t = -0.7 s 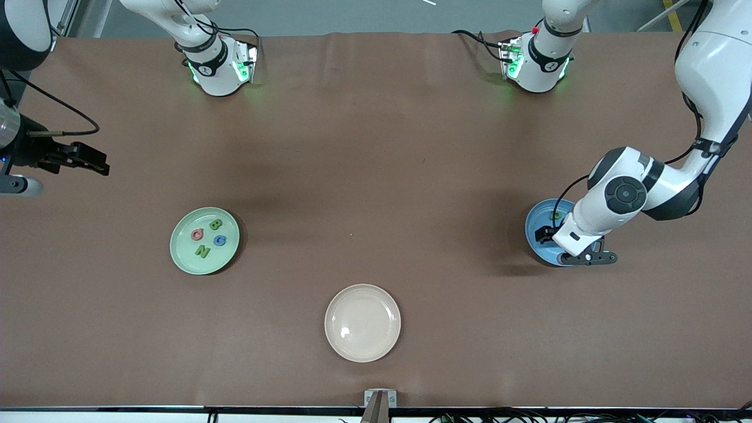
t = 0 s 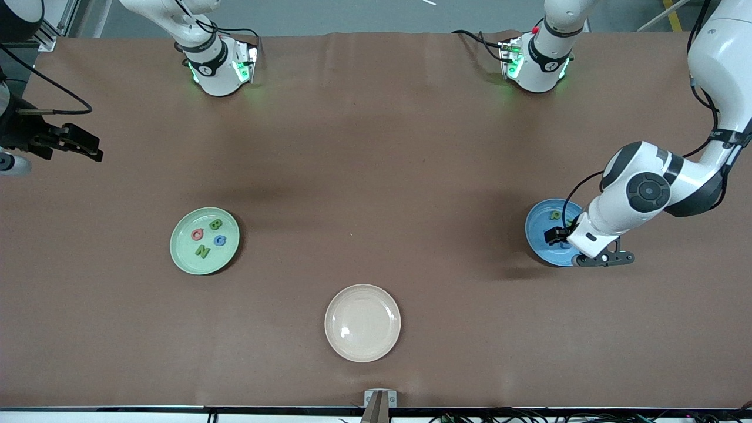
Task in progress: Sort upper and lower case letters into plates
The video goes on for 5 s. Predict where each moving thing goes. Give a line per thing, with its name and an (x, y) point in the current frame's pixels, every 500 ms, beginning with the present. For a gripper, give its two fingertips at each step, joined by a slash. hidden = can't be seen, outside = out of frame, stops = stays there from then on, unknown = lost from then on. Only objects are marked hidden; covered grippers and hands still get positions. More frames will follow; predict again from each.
robot's left gripper: (552, 243)/(585, 241) (551, 236)/(585, 237) (535, 236)/(570, 235) (525, 238)/(560, 235) (577, 235)/(615, 232) (634, 201)/(677, 199) (644, 181)/(689, 179) (644, 175)/(691, 174) (643, 175)/(690, 174) (649, 175)/(697, 175) (668, 155)/(720, 154)

